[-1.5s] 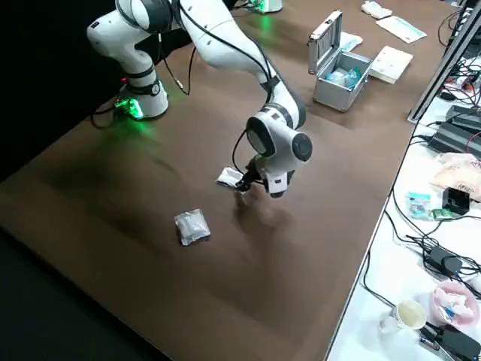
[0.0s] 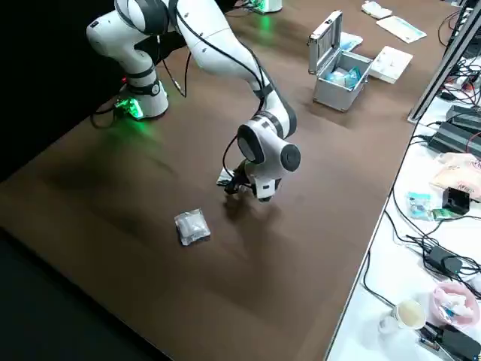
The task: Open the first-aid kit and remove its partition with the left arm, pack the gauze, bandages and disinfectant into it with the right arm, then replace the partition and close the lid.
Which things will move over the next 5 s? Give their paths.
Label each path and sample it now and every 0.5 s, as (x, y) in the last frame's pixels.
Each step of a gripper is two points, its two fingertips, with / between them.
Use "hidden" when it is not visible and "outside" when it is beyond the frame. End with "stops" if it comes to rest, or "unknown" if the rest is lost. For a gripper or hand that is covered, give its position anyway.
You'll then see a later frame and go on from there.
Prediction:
small white gauze packet: (230, 180) (235, 176) (241, 172) (254, 158) (298, 107) (325, 82) (348, 61) (346, 66) (344, 71) stops
robot's right gripper: (230, 183)/(237, 172) (236, 180)/(241, 171) (239, 174)/(240, 173) (256, 155)/(257, 154) (296, 106)/(297, 106) (327, 69)/(327, 68) (349, 55)/(349, 54) (349, 59)/(350, 57) (345, 64)/(356, 54) (341, 71)/(352, 61) (304, 127)/(315, 116)

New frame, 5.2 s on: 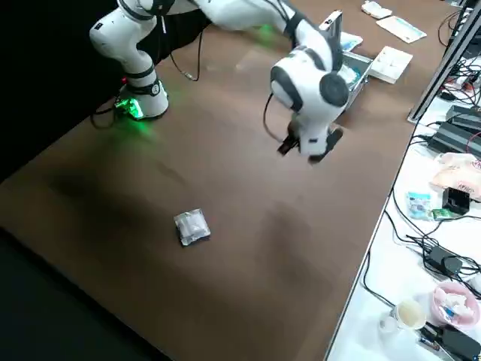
robot's right gripper: (281, 153)/(292, 141) (228, 196)/(239, 184) (190, 215)/(202, 203) (187, 225)/(197, 213) (191, 224)/(202, 212) (192, 222)/(204, 212) (196, 213)/(209, 204) (196, 216)/(211, 210) (203, 217)/(219, 213) (201, 215)/(214, 213) (204, 215)/(210, 214)

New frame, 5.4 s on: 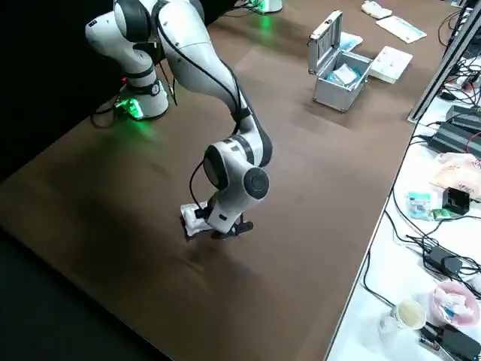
square white bandage packet: (196, 218) (230, 193) (265, 161) (303, 120) (341, 79) (347, 73) (341, 78) stops
robot's left gripper: outside outside outside outside outside outside outside outside (397, 16)/(402, 10) (389, 44)/(392, 37) (387, 56)/(390, 48)
robot's right gripper: (206, 215)/(208, 214) (233, 199)/(234, 199) (282, 147)/(283, 146) (330, 88)/(331, 87) (357, 60)/(358, 59) (348, 61)/(349, 61) (344, 69)/(345, 67) (342, 71)/(350, 58) (343, 61)/(353, 46) (342, 61)/(355, 45) (321, 68)/(334, 49)

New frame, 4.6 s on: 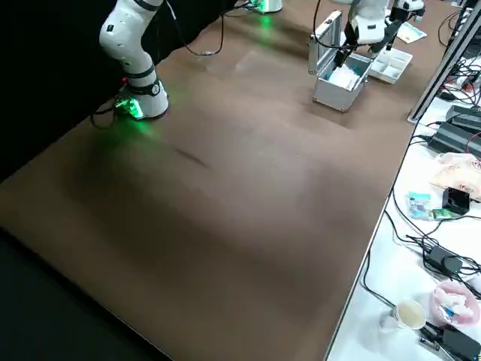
white partition tray: (390, 65) (390, 65) (390, 65) (390, 65) (390, 65) (390, 64) (398, 51) (407, 37) (402, 35) (389, 39) (373, 45)
robot's left gripper: (390, 47)/(392, 40) (387, 56)/(390, 48) (385, 61)/(389, 54) (386, 61)/(388, 56) (387, 61)/(388, 58) (388, 60)/(389, 58) (394, 54)/(394, 54) (404, 33)/(404, 33) (402, 25)/(402, 25) (387, 33)/(387, 33) (370, 39)/(370, 39)
robot's right gripper: (339, 64)/(353, 48) (316, 72)/(329, 51) (292, 80)/(307, 58) (285, 69)/(298, 49) (268, 54)/(283, 35) (265, 50)/(279, 32) (263, 51)/(278, 33) stops

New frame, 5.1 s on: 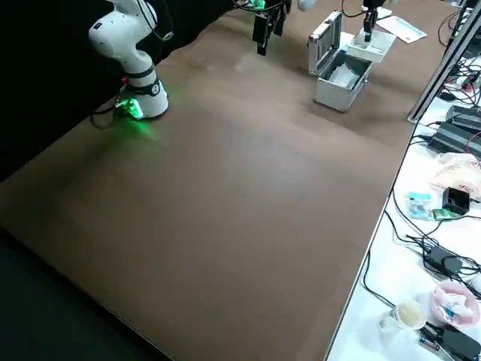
white partition tray: (371, 46) (365, 51) (359, 56) (354, 61) (351, 65) (349, 69) (346, 72) stops
robot's left gripper: (368, 39)/(369, 39) (363, 40)/(363, 40) (357, 46)/(357, 46) (352, 53)/(353, 53) (348, 58)/(348, 57) (347, 62)/(347, 62) (346, 64)/(346, 64) (345, 66)/(346, 64) (355, 56)/(360, 50) (370, 10)/(374, 4) outside

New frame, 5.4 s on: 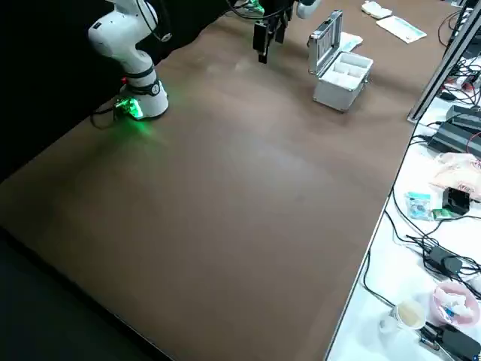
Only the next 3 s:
silver first-aid case with hinged lid: (338, 66) (341, 71) (343, 75) stops
robot's left gripper: (313, 6)/(315, 4) (323, 32)/(323, 32) (354, 31)/(354, 31) outside outside outside outside

